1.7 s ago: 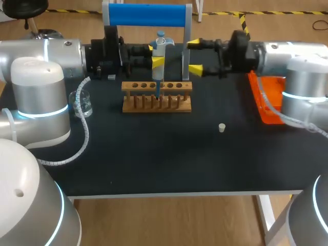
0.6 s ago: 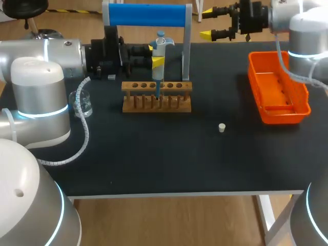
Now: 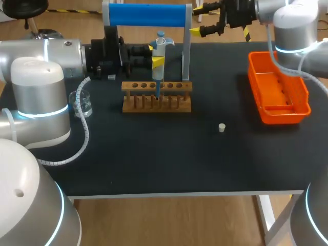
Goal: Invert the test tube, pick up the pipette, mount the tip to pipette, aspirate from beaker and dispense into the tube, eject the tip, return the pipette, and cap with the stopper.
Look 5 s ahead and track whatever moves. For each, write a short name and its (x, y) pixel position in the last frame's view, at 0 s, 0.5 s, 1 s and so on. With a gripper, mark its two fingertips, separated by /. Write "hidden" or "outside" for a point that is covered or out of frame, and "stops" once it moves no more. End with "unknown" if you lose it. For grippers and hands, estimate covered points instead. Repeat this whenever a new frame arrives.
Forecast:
white and blue pipette: (159, 60) (159, 60) (159, 60) (156, 58) (138, 48) (120, 37) (117, 28) (116, 27) (115, 23) (115, 18) (116, 16)
robot's left gripper: (163, 52)/(164, 57) (163, 52)/(164, 57) (163, 52)/(164, 57) (163, 52)/(164, 57) (149, 48)/(152, 53) (122, 30)/(126, 34) (121, 19)/(124, 23) (119, 19)/(123, 23) (118, 12)/(122, 16) (117, 9)/(122, 11) (115, 11)/(121, 13)

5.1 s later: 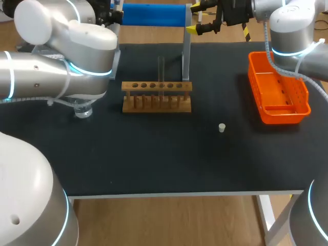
white and blue pipette: (116, 15) (116, 14) (116, 16) (116, 18) (115, 24) (115, 30) stops
robot's left gripper: (116, 11)/(121, 13) (114, 11)/(120, 13) (114, 13)/(120, 15) (112, 16)/(120, 18) (106, 15)/(129, 19) (110, 14)/(131, 22) (123, 24)/(136, 39) (136, 36)/(141, 52) (142, 42)/(146, 59) (155, 52)/(158, 70) (164, 59)/(169, 76)

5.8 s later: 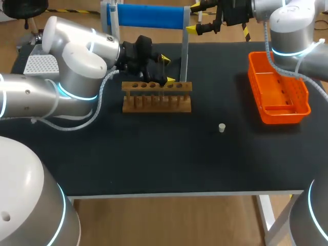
robot's right gripper: (185, 29)/(188, 11) (185, 29)/(188, 11) (185, 29)/(188, 11) (199, 43)/(200, 24) (223, 86)/(223, 67) (227, 107)/(228, 85) (230, 118)/(232, 97) (228, 131)/(232, 111) (226, 136)/(230, 119) (222, 137)/(227, 124) (221, 133)/(225, 124)

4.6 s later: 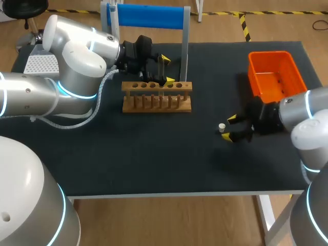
small white stopper: (222, 128) (222, 128) (222, 128) (222, 128) (222, 128) (222, 128) (221, 128) (216, 110) (215, 80) (209, 74) (203, 68)
robot's right gripper: (222, 137)/(227, 124) (221, 132)/(224, 124) (219, 132)/(223, 123) (218, 131)/(221, 123) (216, 131)/(219, 123) (217, 131)/(220, 124) (218, 129)/(219, 126) (213, 114)/(214, 110) (211, 82)/(212, 79) (213, 81)/(214, 78) (204, 72)/(203, 69)

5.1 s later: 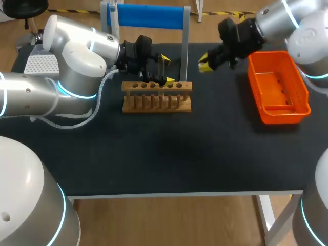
small white stopper: (202, 67) (180, 55) (171, 54) (163, 53) (161, 53) (161, 53) (161, 53) (161, 54) (161, 54) (161, 56) (162, 57)
robot's right gripper: (200, 69)/(200, 66) (178, 57)/(178, 54) (166, 55)/(165, 51) (161, 55)/(160, 52) (158, 56)/(158, 52) (158, 54)/(157, 51) (158, 56)/(157, 53) (158, 56)/(157, 53) (158, 56)/(157, 53) (158, 57)/(158, 53) (159, 60)/(158, 57)

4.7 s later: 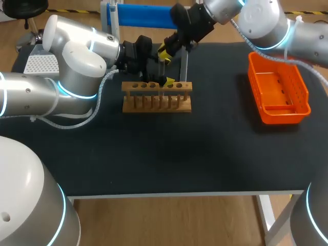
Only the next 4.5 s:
robot's right gripper: (158, 58)/(158, 55) (159, 60)/(158, 57) (164, 66)/(162, 54) (174, 63)/(172, 49) (171, 55)/(171, 54) (165, 52)/(165, 52) (160, 53)/(160, 53) (158, 55)/(158, 55) (159, 51)/(159, 51) (171, 49)/(169, 41)

